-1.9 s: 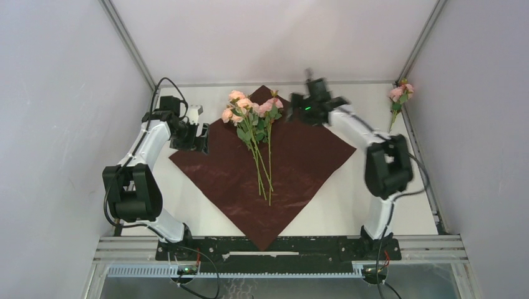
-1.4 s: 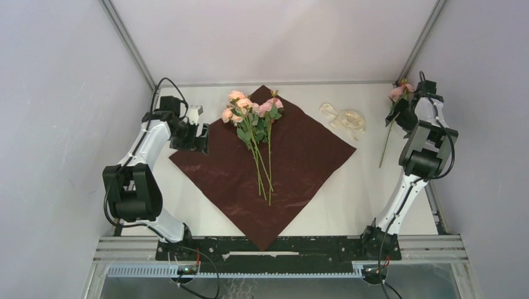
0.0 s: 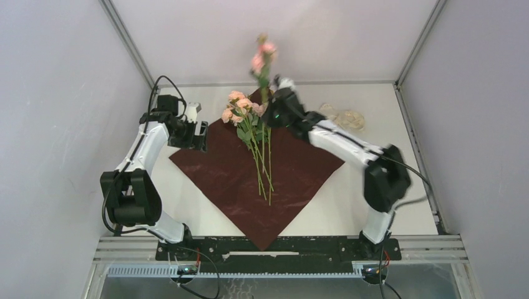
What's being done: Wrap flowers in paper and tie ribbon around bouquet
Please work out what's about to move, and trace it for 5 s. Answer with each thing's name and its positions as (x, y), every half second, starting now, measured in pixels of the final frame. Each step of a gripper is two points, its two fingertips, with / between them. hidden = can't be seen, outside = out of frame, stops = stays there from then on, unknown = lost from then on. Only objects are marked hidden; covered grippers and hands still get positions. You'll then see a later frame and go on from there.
maroon and red wrapping paper: (263, 162) (263, 162) (263, 162) (262, 161) (260, 159) (261, 159) (261, 159) (261, 156) (261, 152) stops
pink flower stem: (264, 93) (254, 134) stops
robot's left gripper: (187, 147)/(206, 150) (179, 147)/(200, 151) (165, 174)/(186, 176) (172, 180)/(192, 185) (167, 159)/(187, 166) (179, 154)/(198, 163) (182, 165)/(202, 175) (190, 167)/(207, 178) (232, 180)/(233, 203) (247, 191)/(246, 211) (247, 203)/(247, 203)
robot's right gripper: (263, 120)/(263, 120) (248, 142)/(258, 142) (313, 154)/(327, 158) (317, 174)/(323, 177) (313, 163)/(324, 167) (284, 223)/(280, 206) (275, 237)/(267, 225) (266, 221)/(266, 221) (266, 205)/(266, 205) (265, 198)/(265, 198) (271, 198)/(270, 183)

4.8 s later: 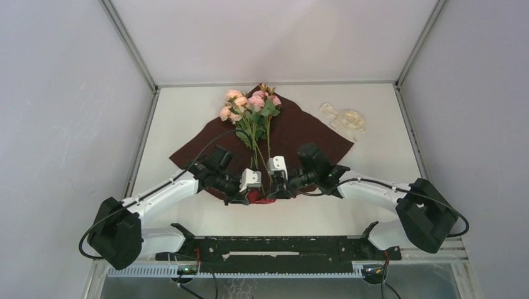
robot's left gripper: (249, 204)/(249, 204) (244, 202)/(244, 202) (239, 195)/(239, 195) (236, 192)/(236, 192) (230, 182)/(232, 183) (229, 177)/(232, 182) (229, 181)/(231, 185) (227, 183)/(230, 187) (220, 188)/(223, 193) (193, 191)/(195, 196) (243, 184)/(243, 184)
robot's right gripper: (266, 196)/(266, 194) (273, 201)/(275, 186) (267, 211)/(270, 198) (268, 199)/(268, 198) (269, 181)/(269, 181) (272, 180)/(272, 180) (275, 180)/(276, 180) (271, 173)/(271, 173) (275, 190)/(275, 190) stops

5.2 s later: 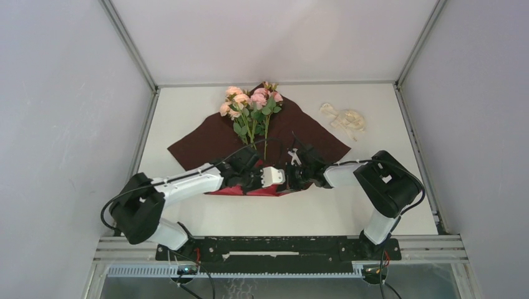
maroon and red wrapping paper: (259, 145) (259, 145) (259, 145) (259, 145) (259, 145) (259, 145) (259, 145) (259, 145) (259, 145) (255, 144) (246, 143)
robot's left gripper: (258, 188)/(258, 188) (259, 194)/(259, 194) (240, 196)/(240, 196) (219, 198)/(219, 198) (208, 199)/(208, 199) (243, 177)/(243, 177) (253, 182)/(253, 182) stops
robot's right gripper: (277, 191)/(277, 191) (277, 190)/(277, 190) (279, 190)/(279, 190) (280, 190)/(280, 190) (280, 190)/(280, 190) (280, 190)/(280, 190) (288, 191)/(288, 191) (316, 194)/(318, 195) (315, 180)/(322, 185) (315, 171)/(315, 171) (289, 150)/(289, 150)

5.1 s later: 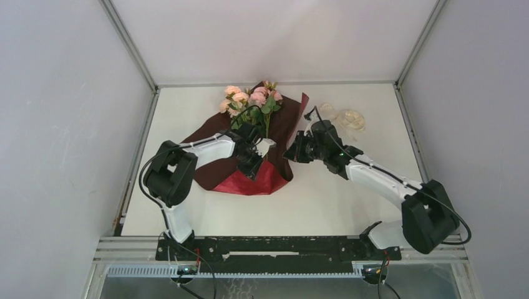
robot's left gripper: (255, 180)/(255, 180) (256, 180)/(256, 180) (256, 180)/(256, 180) (256, 180)/(256, 180) (256, 180)/(256, 180) (255, 180)/(255, 180) (250, 174)/(256, 176) (241, 153)/(253, 158) (256, 150)/(268, 158) (257, 156)/(267, 163) (259, 159)/(259, 159)
robot's right gripper: (284, 155)/(284, 155) (276, 174)/(283, 173) (275, 180)/(283, 179) (281, 185)/(292, 185) (280, 175)/(281, 175) (265, 172)/(265, 172) (260, 179)/(260, 179) (250, 176)/(250, 176) (253, 180)/(253, 180) stops

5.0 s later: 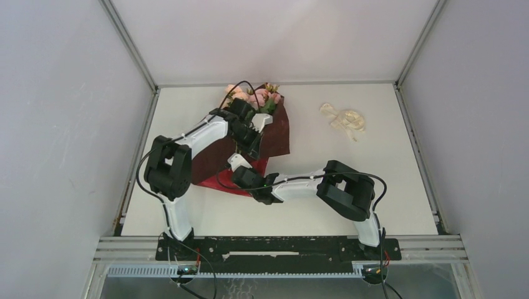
robot's left gripper: (258, 159)/(258, 159) (252, 160)/(252, 160) (253, 162)/(253, 162) (253, 162)/(253, 162) (253, 162)/(253, 162) (250, 163)/(256, 164) (235, 149)/(247, 157) (225, 140)/(238, 150) (230, 133)/(237, 136) (224, 138)/(224, 138) (222, 147)/(222, 147)
robot's right gripper: (253, 181)/(254, 179) (252, 189)/(260, 180) (269, 156)/(278, 151) (284, 153)/(292, 154) (275, 152)/(275, 152) (267, 146)/(267, 146) (247, 137)/(247, 137) (235, 130)/(235, 130) (233, 124)/(233, 124) (239, 139)/(241, 139) (239, 185)/(240, 185)

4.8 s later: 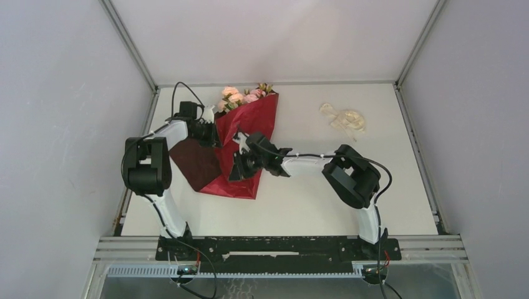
maroon and red wrapping paper: (229, 149) (229, 150) (229, 150) (231, 150) (239, 151) (252, 154) stops
pink flower stem: (249, 132) (249, 132) (249, 132) (249, 132) (258, 134) (274, 136) stops
dusty pink flower stem: (258, 131) (258, 131) (258, 131) (258, 131) (267, 133) (283, 135) stops
peach flower stem: (241, 128) (241, 128) (241, 128) (243, 128) (251, 129) (265, 132) stops
peach flower stem: (234, 136) (234, 136) (234, 136) (235, 136) (243, 137) (257, 140) stops
robot's left gripper: (222, 147)/(222, 147) (223, 148)/(223, 148) (222, 147)/(222, 147) (222, 147)/(222, 147) (244, 150)/(244, 150) (250, 148)/(250, 148) (248, 149)/(248, 149) (247, 148)/(247, 148) (244, 149)/(249, 150) (190, 141)/(208, 138) (195, 155)/(212, 149)
robot's right gripper: (231, 177)/(232, 176) (246, 193)/(247, 193) (267, 157)/(277, 159) (263, 159)/(263, 159) (290, 159)/(290, 159) (304, 160)/(304, 160) (271, 192)/(271, 192) (267, 185)/(267, 185) (254, 189)/(254, 189) stops

